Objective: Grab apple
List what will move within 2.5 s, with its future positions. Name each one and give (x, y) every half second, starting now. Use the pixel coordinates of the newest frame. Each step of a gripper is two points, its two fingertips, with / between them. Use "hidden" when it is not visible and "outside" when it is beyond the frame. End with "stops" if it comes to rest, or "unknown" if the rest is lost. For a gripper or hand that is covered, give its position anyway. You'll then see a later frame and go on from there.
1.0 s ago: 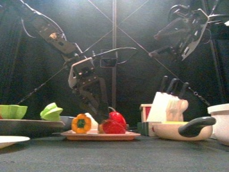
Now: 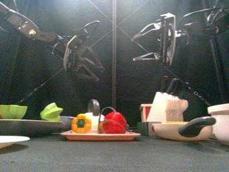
robot's left gripper: (97, 76)/(101, 67) (81, 64)/(82, 56) (74, 60)/(74, 51) (73, 63)/(73, 54) (72, 64)/(73, 55) (72, 64)/(73, 56)
robot's right gripper: (135, 38)/(136, 58) (121, 62)/(128, 81) (111, 87)/(118, 98) (108, 103)/(112, 105) (108, 115)/(112, 114) (109, 126)/(113, 123)

